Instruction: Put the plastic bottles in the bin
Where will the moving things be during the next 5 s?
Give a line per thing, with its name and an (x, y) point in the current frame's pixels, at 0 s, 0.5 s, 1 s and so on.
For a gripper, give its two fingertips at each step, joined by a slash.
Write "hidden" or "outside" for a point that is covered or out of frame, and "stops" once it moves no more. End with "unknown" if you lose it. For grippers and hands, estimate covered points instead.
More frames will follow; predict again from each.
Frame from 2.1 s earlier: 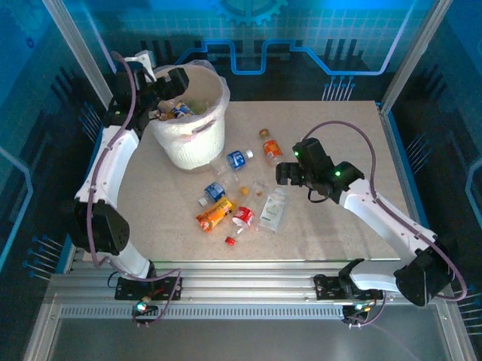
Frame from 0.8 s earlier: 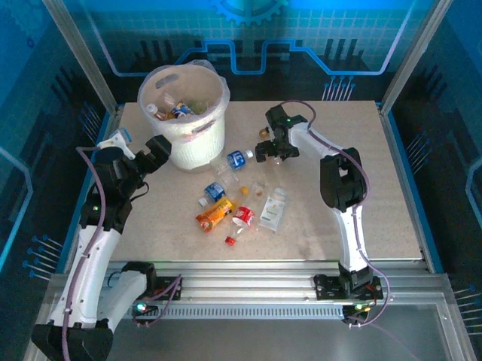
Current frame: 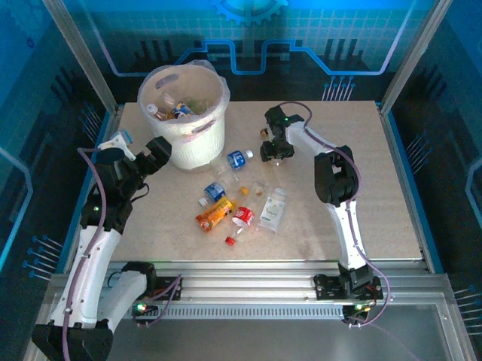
orange-label bottle with brown cap: (272, 149) (279, 133) (280, 127) (269, 138) (260, 145) (255, 146) (248, 139) (215, 101) (187, 69) (188, 77) (192, 93)
robot's left gripper: (140, 154)/(161, 139) (141, 154)/(162, 139) (173, 145)/(195, 136) (223, 131)/(242, 131) (242, 121)/(258, 123) (247, 121)/(254, 123) (237, 117)/(246, 119) (189, 71)/(201, 71) (158, 39)/(173, 37) (169, 53)/(182, 52) (177, 69)/(190, 68)
robot's right gripper: (269, 157)/(282, 155) (275, 151)/(288, 149) (283, 138)/(298, 136) (268, 149)/(283, 142) (256, 157)/(269, 147) (252, 160)/(265, 149) (251, 164)/(276, 146) (269, 165)/(298, 156) (283, 174)/(311, 177) (280, 192)/(308, 198) (276, 196)/(303, 203)

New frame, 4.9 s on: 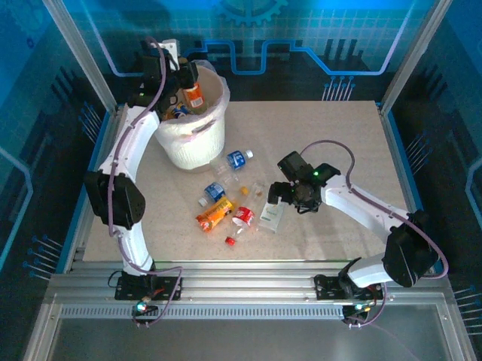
orange-label bottle with brown cap: (191, 89) (196, 106) stops
clear square bottle with white label: (273, 211) (273, 211) (273, 211) (273, 211) (273, 211) (273, 211) (275, 211) (275, 211) (276, 211) (281, 213) (285, 201)
robot's left gripper: (176, 66)/(188, 65) (174, 72)/(197, 70) (166, 71)/(194, 66) (151, 90)/(179, 82) (159, 101)/(185, 92) (160, 101)/(186, 92) (160, 102)/(186, 93) (160, 102)/(186, 93) (160, 102)/(186, 93) (161, 103)/(186, 94) (172, 107)/(197, 99)
robot's right gripper: (277, 196)/(304, 203) (272, 199)/(298, 206) (270, 203)/(296, 210) (264, 206)/(291, 213) (262, 208)/(288, 214) (263, 207)/(289, 213) (271, 206)/(298, 212) (267, 207)/(293, 213) (264, 208)/(290, 213) (270, 217)/(295, 221) (275, 207)/(296, 208)

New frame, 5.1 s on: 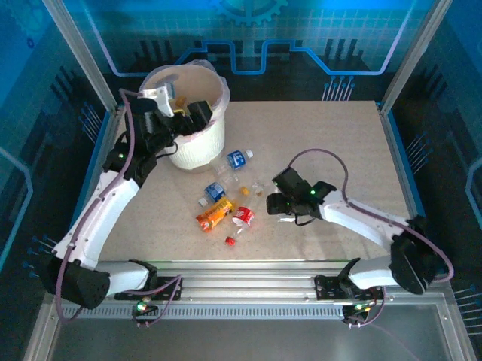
clear square bottle with white label: (285, 198) (280, 179) (268, 165) (261, 162) (259, 162) (228, 125) (182, 79) (165, 71) (174, 87) (181, 96) (183, 102)
robot's left gripper: (179, 109)/(204, 103) (226, 134)/(248, 136) (243, 148)/(264, 155) (248, 155)/(262, 160) (251, 157)/(258, 160) (219, 120)/(229, 123) (160, 66)/(172, 63) (148, 68)/(159, 64) (168, 83)/(177, 80) (171, 90)/(181, 86) (168, 94)/(189, 86)
robot's right gripper: (275, 202)/(297, 202) (270, 181)/(291, 177) (256, 179)/(275, 170) (249, 176)/(267, 166) (246, 178)/(269, 166) (271, 173)/(298, 167) (277, 180)/(307, 178) (275, 186)/(305, 185) (275, 187)/(304, 186) (268, 189)/(296, 189) (261, 191)/(288, 194)

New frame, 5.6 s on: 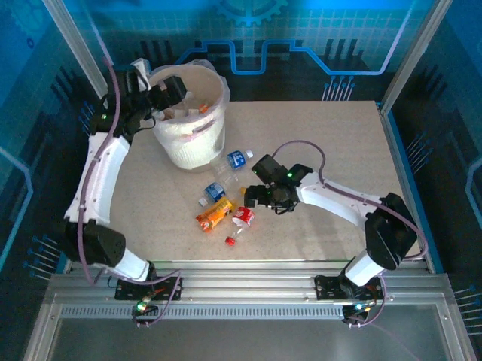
red-label cola bottle: (246, 211) (246, 211) (250, 213) (263, 216) (272, 213) (270, 190) (267, 168) (261, 168) (256, 168) (248, 155) (213, 109)
robot's left gripper: (152, 96)/(178, 85) (151, 122)/(174, 110) (149, 127)/(171, 114) (157, 127)/(179, 116) (168, 129)/(190, 119) (193, 132)/(214, 126) (246, 145)/(262, 153) (258, 145)/(268, 158) (262, 146)/(266, 153) (260, 141)/(265, 146) (207, 89)/(216, 91)
robot's right gripper: (252, 199)/(279, 204) (242, 208)/(268, 211) (240, 210)/(265, 213) (253, 214)/(276, 216) (264, 215)/(278, 216) (264, 181)/(278, 179) (255, 171)/(267, 164) (246, 173)/(256, 165) (244, 173)/(253, 164) (242, 173)/(262, 157) (263, 165)/(287, 151)

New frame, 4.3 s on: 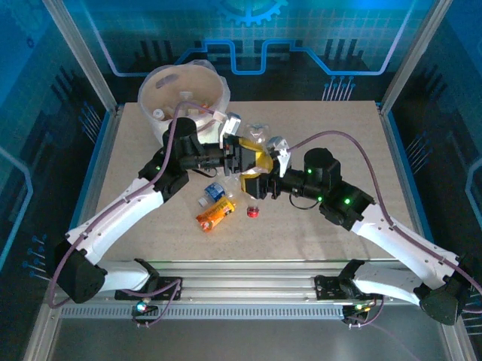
clear square bottle with white label: (188, 110) (188, 110) (188, 110) (188, 110) (189, 110) (193, 111) (201, 112) stops
red-label cola bottle: (255, 167) (238, 137) (176, 68) (164, 73) (166, 85) (175, 97) (180, 102) (185, 101) stops
robot's left gripper: (262, 144)/(265, 150) (236, 114)/(244, 117) (160, 50)/(173, 51) (146, 50)/(159, 51) (156, 67)/(167, 68) (163, 80)/(175, 81) (164, 89)/(188, 93) (149, 69)/(180, 69) (157, 103)/(189, 104) (213, 159)/(241, 170) (219, 185)/(243, 197)
robot's right gripper: (243, 172)/(256, 160) (256, 169)/(278, 154) (264, 166)/(288, 153) (262, 167)/(286, 155) (260, 167)/(285, 157) (261, 167)/(285, 157) (261, 167)/(286, 158) (262, 166)/(289, 159) (271, 161)/(300, 161) (297, 159)/(323, 170) (310, 164)/(336, 179)

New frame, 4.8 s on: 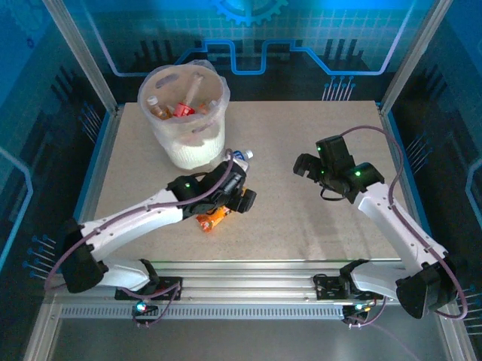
orange-label bottle with orange cap: (221, 209) (221, 209) (221, 209) (224, 210) (231, 211) (240, 212) (245, 206) (244, 166) (193, 96) (168, 70) (165, 76)
robot's left gripper: (222, 179)/(247, 191) (218, 192)/(239, 204) (214, 195)/(234, 207) (218, 199)/(236, 209) (222, 201)/(238, 210) (231, 206)/(248, 217) (238, 208)/(250, 215) (244, 161)/(258, 168) (182, 83)/(199, 85) (148, 57)/(166, 59) (157, 67)/(175, 73)
robot's right gripper: (305, 163)/(330, 176) (313, 168)/(339, 183) (314, 167)/(339, 183) (314, 167)/(339, 183) (314, 169)/(339, 184) (315, 169)/(340, 184) (317, 168)/(342, 184) stops

